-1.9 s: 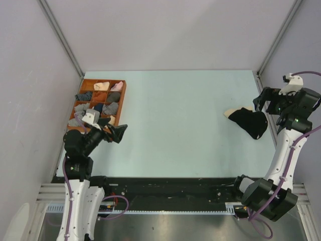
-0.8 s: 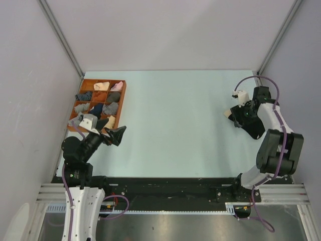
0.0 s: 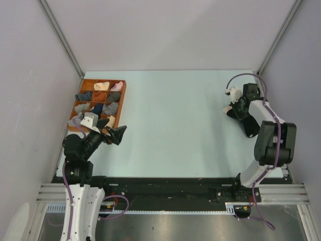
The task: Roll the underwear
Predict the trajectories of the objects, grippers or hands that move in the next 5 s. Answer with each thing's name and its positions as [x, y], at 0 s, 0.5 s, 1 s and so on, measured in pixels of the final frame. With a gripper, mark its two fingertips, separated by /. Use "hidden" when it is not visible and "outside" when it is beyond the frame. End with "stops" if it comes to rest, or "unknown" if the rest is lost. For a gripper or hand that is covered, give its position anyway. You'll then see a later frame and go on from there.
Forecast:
black underwear with beige waistband: [245, 119] [220, 107] [183, 122] [170, 127] [170, 127] [171, 128] [196, 112] [197, 131] [185, 139] [179, 143] [179, 143]
robot's left gripper: [110, 119]/[125, 125] [111, 119]/[126, 125] [124, 124]/[135, 127] [139, 133]/[151, 132] [143, 126]/[152, 125] [150, 125]/[150, 125] [175, 130]/[175, 130] [168, 143]/[169, 144] [141, 140]/[152, 140] [163, 107]/[172, 116] [165, 115]/[170, 122]
robot's right gripper: [239, 117]/[239, 117] [183, 120]/[186, 112] [190, 123]/[193, 115] [176, 107]/[182, 103] [178, 108]/[182, 106] [181, 108]/[181, 108] [216, 85]/[216, 85] [190, 94]/[190, 94] [169, 117]/[173, 111] [196, 120]/[199, 114] [189, 125]/[193, 121]

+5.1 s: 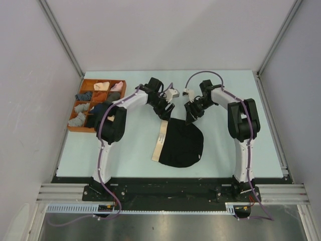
black underwear with beige waistband: [179, 143] [179, 143] [179, 142] [178, 138] [179, 135] [178, 141] stops
robot's left gripper: [165, 114]/[170, 120] [166, 115]/[169, 120] [167, 118]/[167, 118] [167, 111]/[167, 111] [164, 113]/[164, 113] [161, 130]/[161, 130] [158, 140]/[158, 140] [156, 146]/[156, 146] [154, 144]/[157, 147] [170, 136]/[170, 136] [164, 135]/[164, 135]
robot's right gripper: [186, 124]/[190, 121] [185, 122]/[188, 120] [186, 122]/[187, 121] [188, 115]/[188, 115] [187, 116]/[187, 116] [181, 135]/[181, 135] [183, 142]/[183, 142] [183, 147]/[183, 147] [184, 159]/[184, 154] [180, 146]/[180, 146] [183, 148]/[183, 148]

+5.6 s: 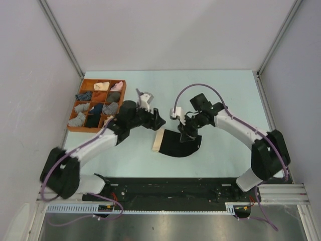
black underwear with beige waistband: [178, 143] [178, 143] [178, 143] [182, 146] [189, 157] [190, 158] [191, 156] [191, 153] stops
robot's left gripper: [155, 117]/[165, 121] [130, 112]/[144, 126] [134, 123]/[145, 139] [149, 136]/[155, 155] [168, 156]/[170, 170] [178, 155]/[178, 156] [175, 158]/[175, 158] [170, 156]/[171, 156] [169, 149]/[174, 154] [177, 154]/[180, 158] [172, 148]/[172, 148]
robot's right gripper: [180, 142]/[180, 137] [177, 161]/[172, 149] [175, 156]/[173, 150] [181, 154]/[181, 154] [191, 164]/[191, 164] [192, 164]/[191, 164] [193, 159]/[193, 158] [190, 151]/[190, 151] stops

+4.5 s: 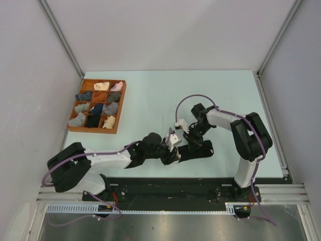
black underwear with beige waistband: [192, 152] [192, 151] [192, 149] [192, 148] [192, 148] [192, 148] [192, 147] stops
robot's left gripper: [177, 154]/[180, 158] [172, 148]/[172, 148] [172, 147]/[172, 147] [173, 144]/[173, 144] [173, 143]/[173, 143] [173, 143]/[173, 143] [173, 143]/[173, 143] [173, 143]/[173, 143] [173, 143]/[173, 143] [168, 142]/[171, 143] [166, 135]/[174, 138]
robot's right gripper: [190, 151]/[190, 151] [190, 151]/[190, 150] [191, 150]/[191, 149] [195, 137]/[196, 134] [196, 148]/[196, 144] [198, 152]/[198, 149] [199, 148]/[199, 148] [201, 141]/[201, 141] [202, 140]/[203, 137] [198, 136]/[200, 132] [197, 138]/[198, 134]

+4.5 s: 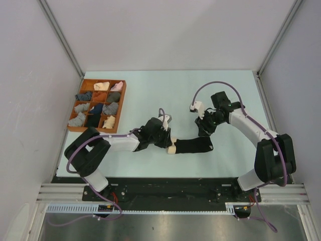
black underwear with beige waistband: [191, 145] [191, 145] [191, 146] [187, 143] [184, 141] [166, 129] [162, 128] [162, 128] [161, 127] [167, 136] [174, 143]
robot's left gripper: [168, 142]/[171, 143] [166, 135]/[173, 138] [184, 134]/[190, 143] [189, 141]/[191, 144] [183, 138]/[183, 138] [161, 126]/[161, 126] [159, 127]/[159, 127] [159, 128]/[159, 128] [153, 127]/[155, 122] [140, 133]/[146, 133] [163, 160]/[168, 173]
robot's right gripper: [199, 135]/[200, 132] [196, 138]/[198, 134] [201, 135]/[203, 130] [203, 135]/[205, 131] [204, 136]/[205, 132] [196, 147]/[195, 136] [174, 154]/[166, 139] [169, 147]/[165, 138] [165, 143]/[164, 141] [173, 150]/[171, 148] [180, 158]/[179, 157]

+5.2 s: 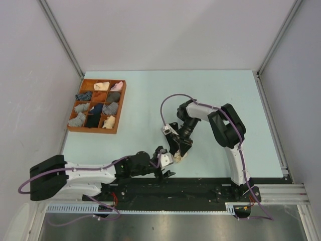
black underwear with beige waistband: [177, 142] [177, 142] [177, 141] [176, 139] [175, 138] [175, 137] [179, 142] [184, 146] [184, 146] [184, 143] [184, 141]
robot's left gripper: [170, 157]/[175, 172] [176, 151]/[180, 166] [179, 157]/[179, 157] [175, 152]/[175, 152] [176, 149]/[176, 149] [174, 146]/[175, 146] [161, 135]/[166, 143] [180, 150]/[182, 165] [184, 153]/[184, 153] [184, 151]/[184, 151] [185, 149]/[185, 149]
robot's right gripper: [181, 156]/[180, 155] [181, 156]/[180, 155] [182, 156]/[181, 153] [189, 142]/[186, 134] [185, 158]/[179, 148] [182, 150]/[179, 145] [184, 155]/[183, 153] [187, 155]/[186, 154] [189, 155]/[188, 152] [200, 140]/[199, 134] [194, 157]/[189, 145]

